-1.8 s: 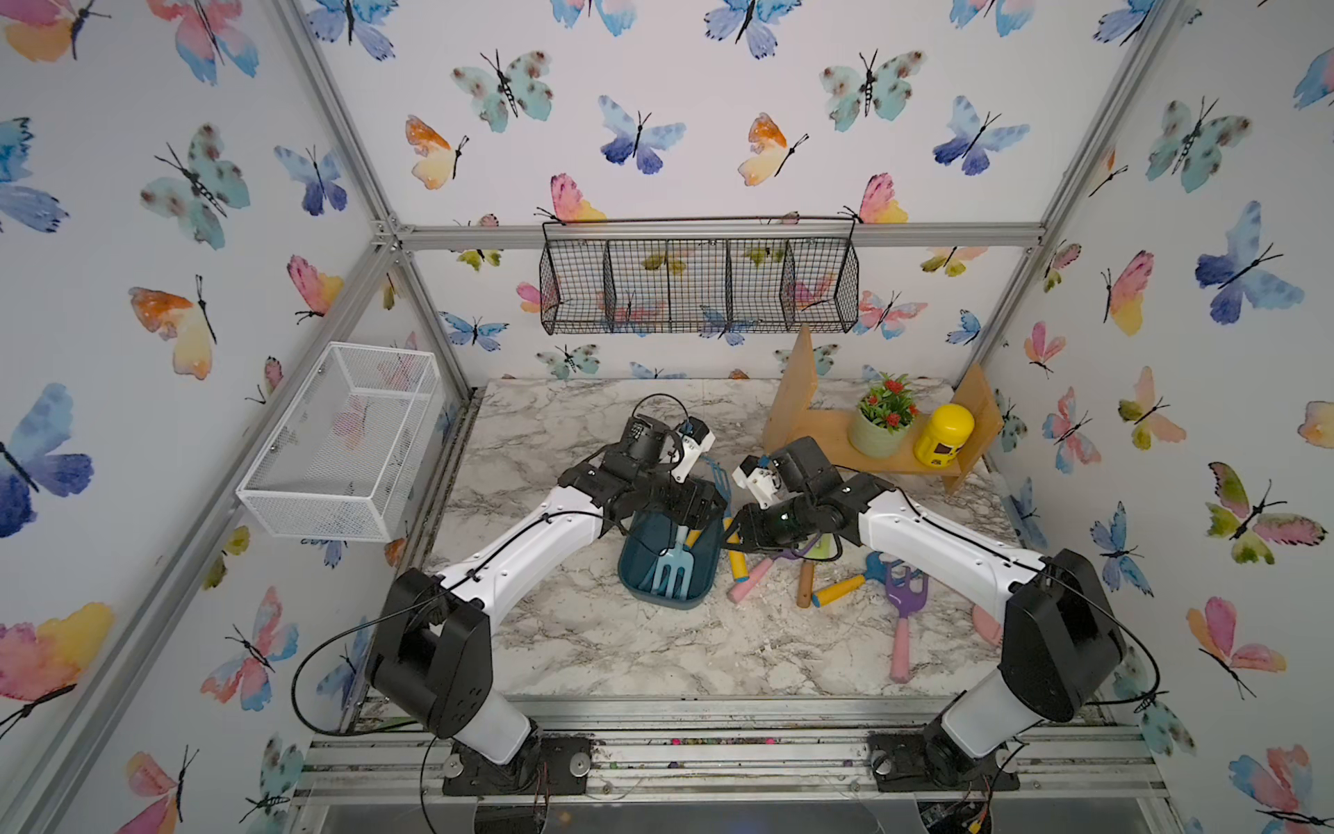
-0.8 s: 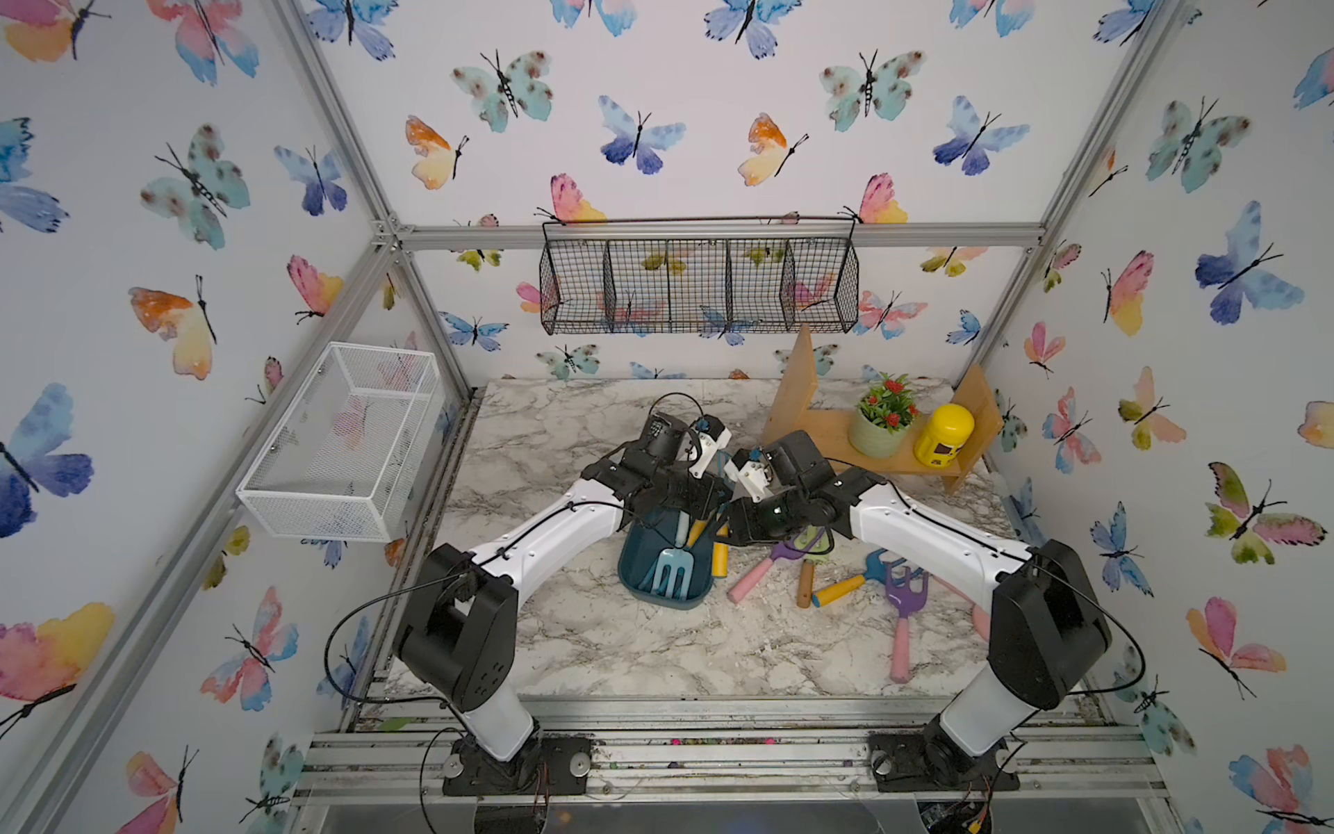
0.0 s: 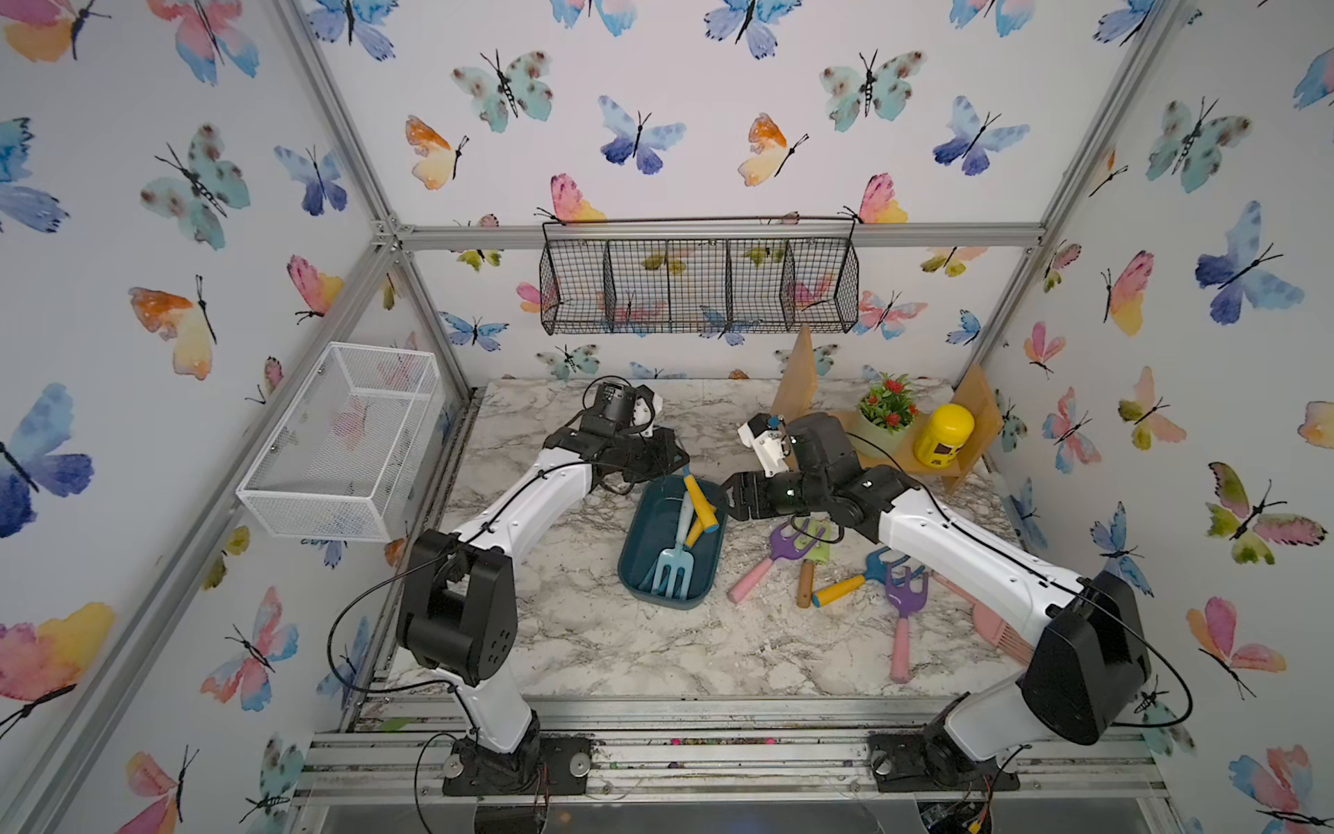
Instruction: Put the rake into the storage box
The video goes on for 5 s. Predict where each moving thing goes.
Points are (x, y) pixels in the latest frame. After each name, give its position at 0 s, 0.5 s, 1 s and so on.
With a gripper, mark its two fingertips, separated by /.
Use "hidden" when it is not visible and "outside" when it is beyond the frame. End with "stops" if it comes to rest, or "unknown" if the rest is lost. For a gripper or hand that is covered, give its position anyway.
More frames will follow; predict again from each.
blue rake with yellow handle: (688, 477) (691, 474) (692, 472) (692, 471) (689, 470) (688, 467) (689, 467) (691, 467) (694, 467) (694, 472) (668, 456)
right gripper: (721, 486)/(723, 509) (706, 499)/(714, 516) (703, 506)/(714, 521) (704, 507)/(715, 521) (701, 499)/(710, 514) (699, 493)/(707, 508) (698, 491)/(707, 507) (698, 491)/(707, 508) (698, 494)/(707, 510) (690, 482)/(697, 498) (692, 470)/(699, 486)

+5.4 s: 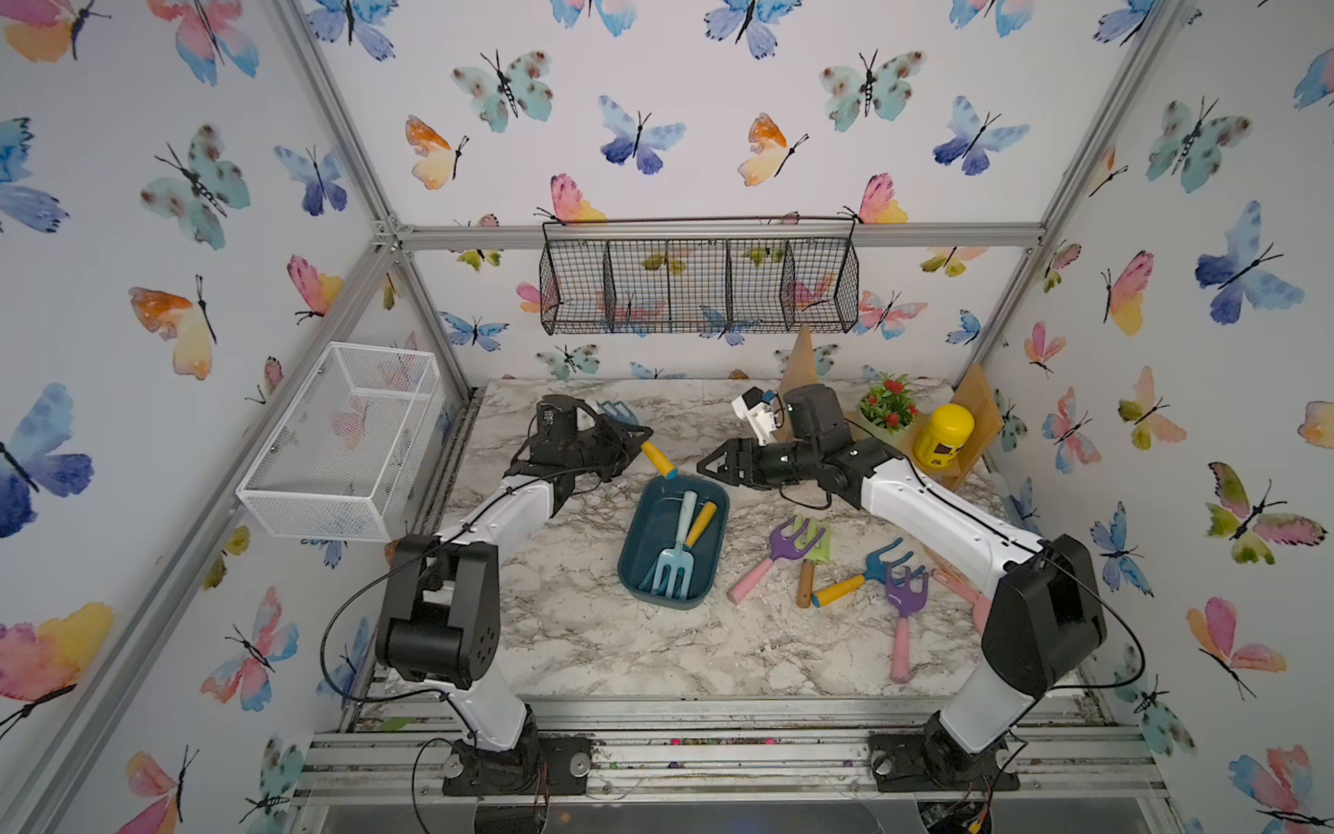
blue rake with yellow handle: (640, 438) (644, 436) (657, 435) (667, 433) (667, 426) (683, 423) (686, 429) (681, 434) (684, 457) (684, 480) (682, 497)
left gripper: (650, 432)/(640, 446) (655, 426)/(646, 445) (670, 425)/(661, 447) (682, 426)/(672, 449) (687, 423)/(673, 444) (691, 442)/(679, 463) (697, 475)/(685, 495) (690, 513)/(676, 528) (682, 532)/(667, 543) (684, 539)/(669, 550) (691, 540)/(676, 552)
right gripper: (696, 463)/(704, 477) (685, 457)/(696, 472) (682, 452)/(693, 469) (683, 456)/(693, 472) (680, 459)/(690, 473) (684, 458)/(695, 472) (691, 459)/(704, 475) (696, 462)/(708, 479) (702, 485)/(714, 500) (706, 503)/(718, 518) (708, 515)/(721, 529)

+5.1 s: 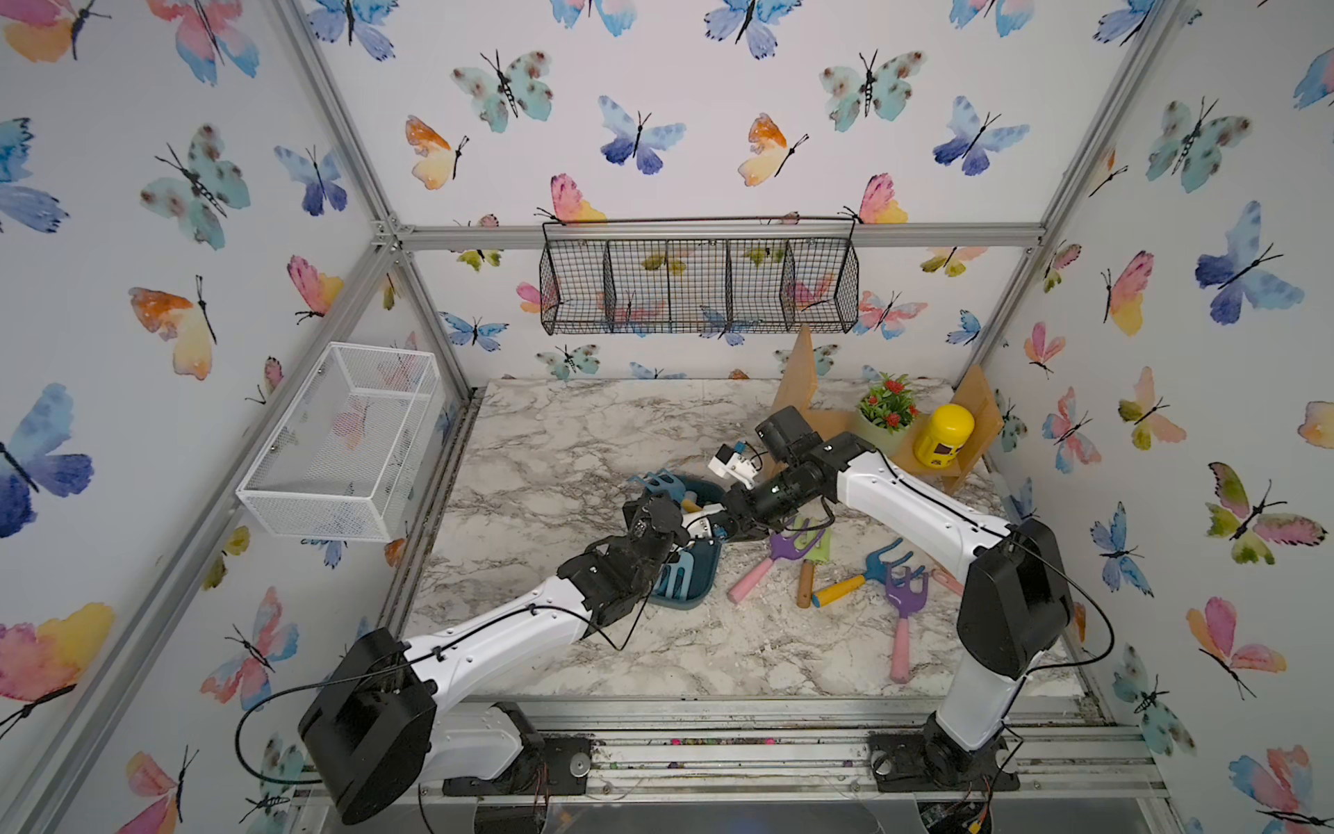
blue rake with yellow handle: (682, 500) (671, 492) (671, 488) (682, 486) (686, 491) (673, 532) (680, 575) (681, 575) (682, 575) (692, 578) (695, 581)
left gripper: (692, 540)/(677, 553) (686, 536)/(671, 548) (686, 536)/(671, 548) (694, 537)/(679, 551) (695, 538)/(680, 552) (673, 535)/(659, 548) (666, 523)/(653, 536) (631, 469)/(617, 472) (617, 446)/(601, 447) (610, 443)/(593, 445) (607, 442)/(590, 444)
right gripper: (709, 517)/(721, 532) (702, 509)/(715, 523) (700, 507)/(713, 521) (707, 508)/(719, 524) (709, 510)/(719, 527) (693, 516)/(702, 535) (692, 524)/(703, 540) (700, 538)/(713, 551) (691, 561)/(706, 571) (685, 574)/(699, 581) (687, 578)/(701, 584)

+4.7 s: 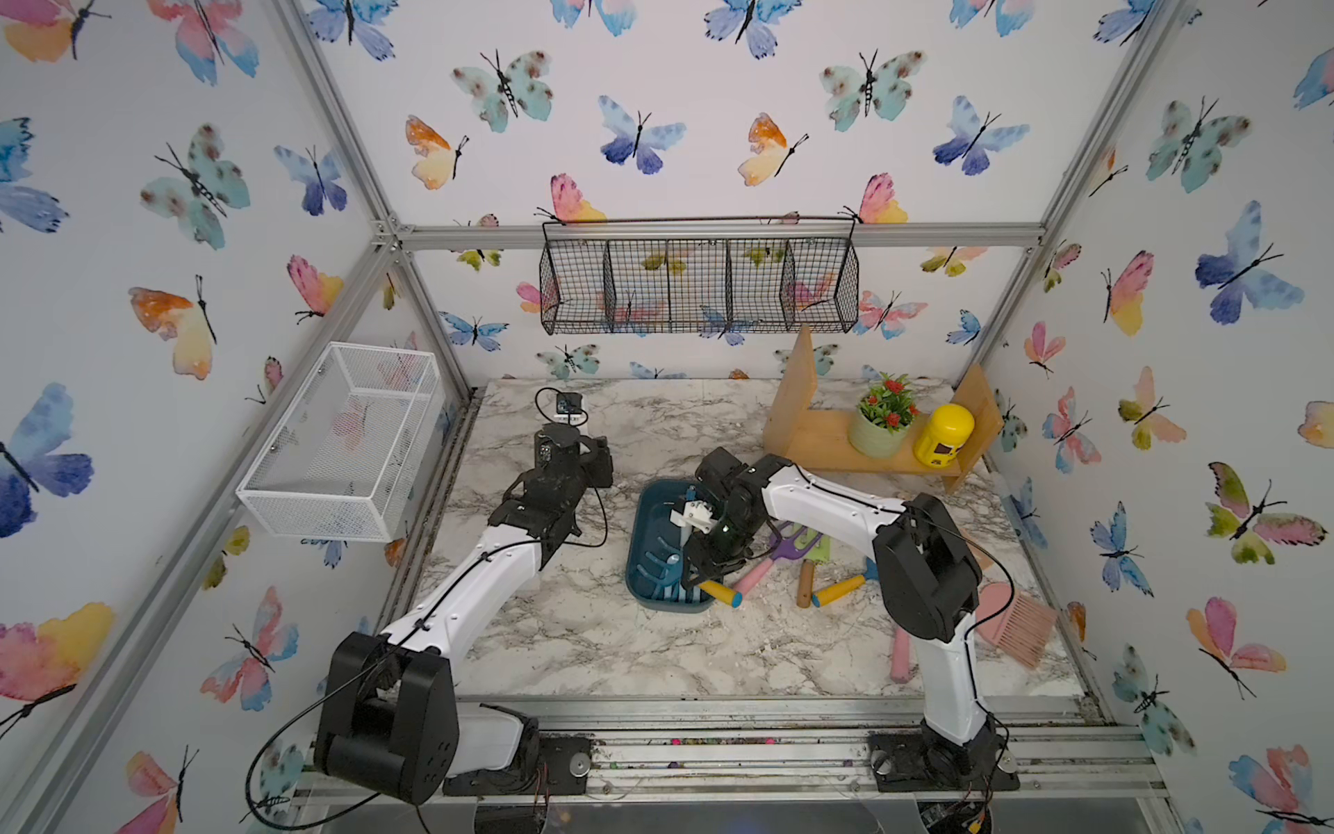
blue rake with yellow handle: (696, 580) (692, 578) (679, 545) (674, 489) (667, 468) (669, 479) (669, 480) (664, 469) (662, 463) (658, 464) (648, 467)
left gripper: (607, 442)/(590, 444) (607, 442)/(590, 444) (615, 442)/(599, 447) (646, 442)/(635, 466) (652, 444)/(642, 471) (664, 444)/(652, 471) (652, 444)/(642, 468) (623, 444)/(616, 471) (635, 457)/(627, 482) (644, 459)/(634, 485) (657, 448)/(644, 475)
right gripper: (684, 578)/(698, 584) (686, 574)/(701, 580) (677, 545)/(691, 550) (671, 489)/(680, 502) (665, 474)/(676, 485) (667, 485)/(677, 495) (668, 484)/(678, 495) (664, 476)/(674, 486) stops

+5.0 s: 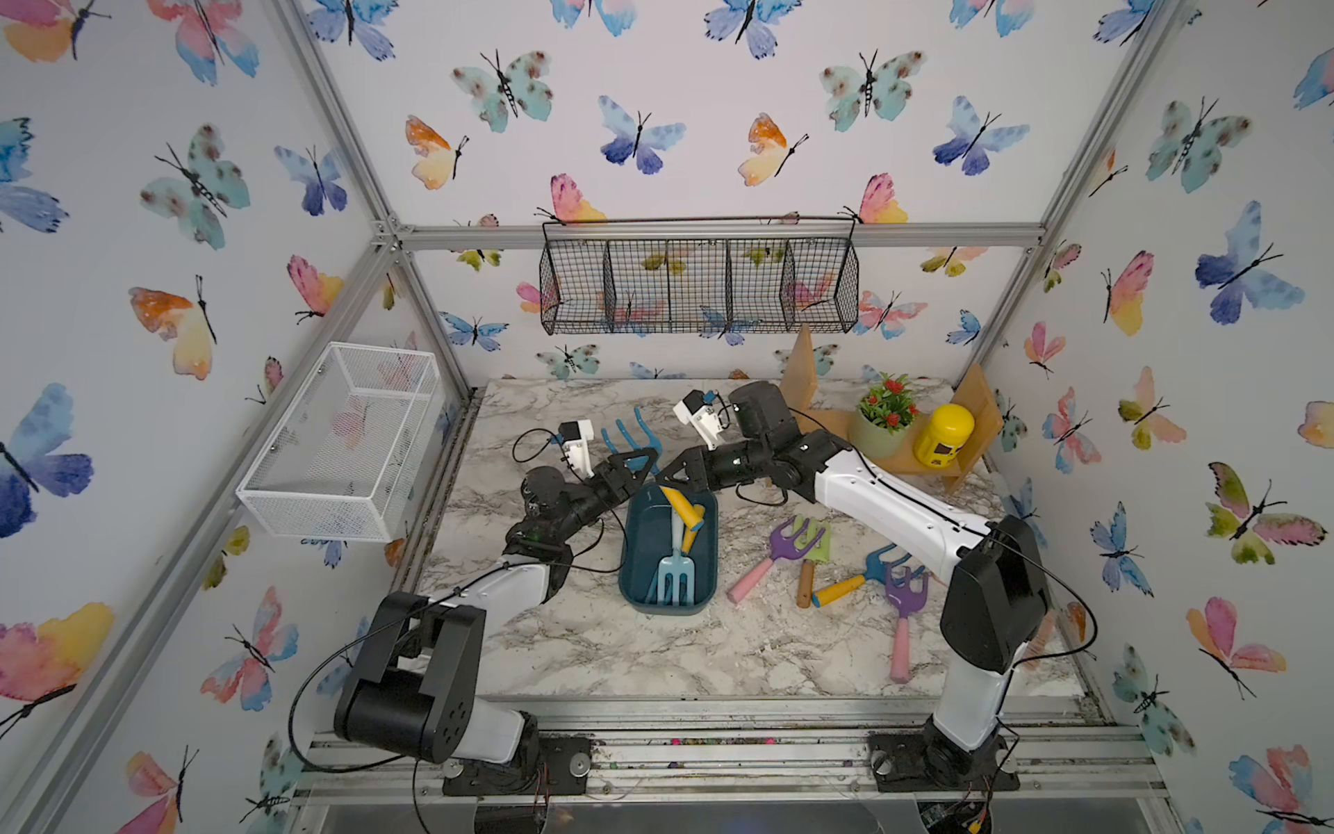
blue rake with yellow handle: (648, 467) (653, 485) (656, 514) (659, 541) (660, 545) stops
left gripper: (657, 448)/(644, 475) (662, 446)/(648, 470) (668, 475)/(655, 492) (674, 502)/(664, 518) (672, 508)/(661, 523) (660, 489)/(651, 514) (638, 455)/(632, 480) (636, 461)/(632, 486) (636, 461)/(632, 486) (642, 461)/(635, 484) (655, 463)/(647, 486)
right gripper: (654, 475)/(665, 486) (657, 482)/(670, 495) (677, 469)/(693, 486) (711, 450)/(727, 469) (711, 456)/(727, 474) (720, 470)/(737, 488) (756, 523)/(769, 535) (752, 564)/(769, 572) stops

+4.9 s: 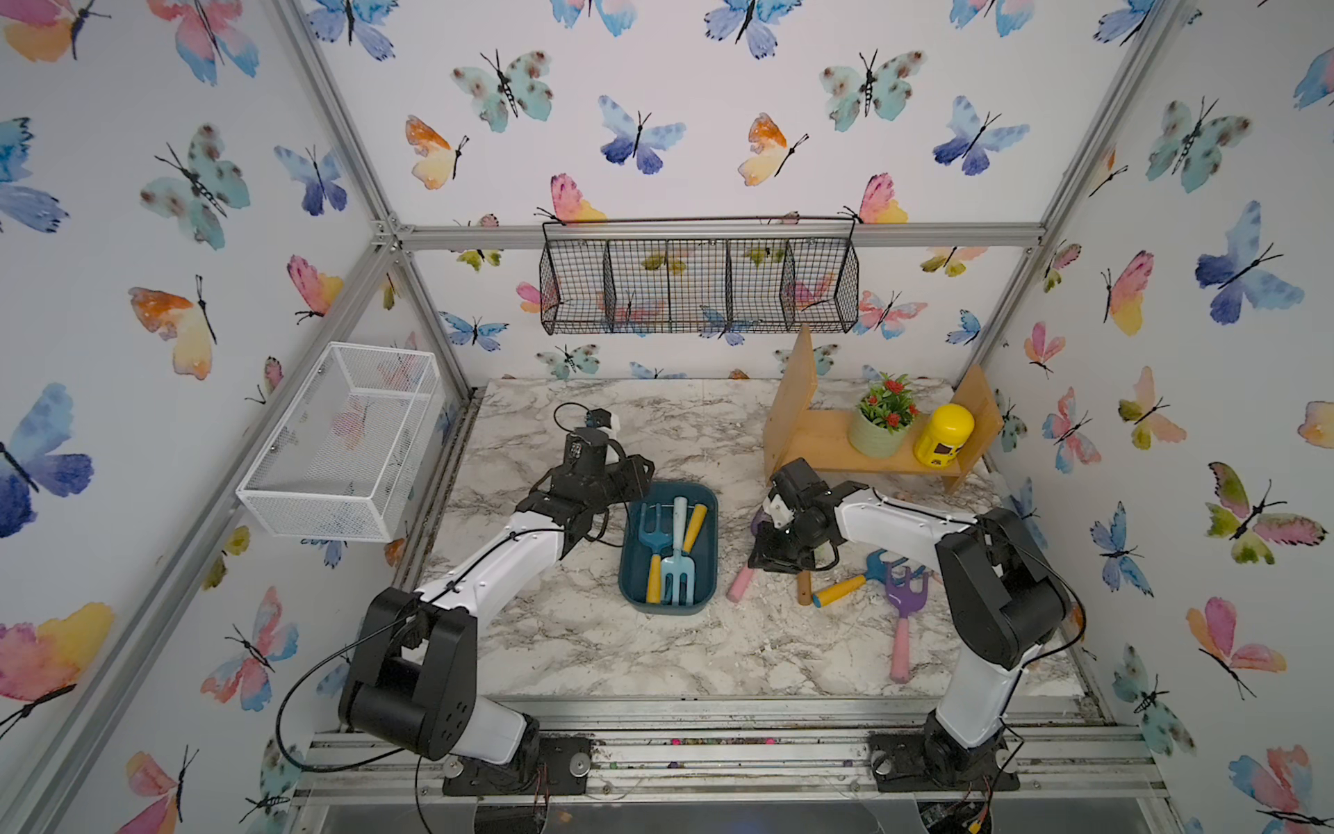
purple rake with pink handle: (759, 555) (752, 549) (748, 545) (748, 546) (747, 550) (735, 512) (723, 476) (720, 457) (696, 484) (676, 507) (664, 539)
left gripper: (654, 463)/(646, 486) (657, 462)/(649, 485) (659, 461)/(650, 484) (659, 462)/(651, 484) (669, 468)/(661, 489) (715, 498)/(704, 517) (730, 513)/(714, 527) (728, 502)/(713, 514) (698, 528)/(683, 539) (676, 551)/(662, 558) (670, 565)/(654, 573)
right gripper: (746, 561)/(761, 569) (744, 558)/(758, 565) (739, 553)/(756, 560) (735, 550)/(755, 557) (739, 558)/(758, 562) (728, 524)/(744, 530) (714, 488)/(730, 496) (706, 478)/(722, 488) (707, 464)/(726, 476) (717, 452)/(735, 468) (719, 455)/(738, 470)

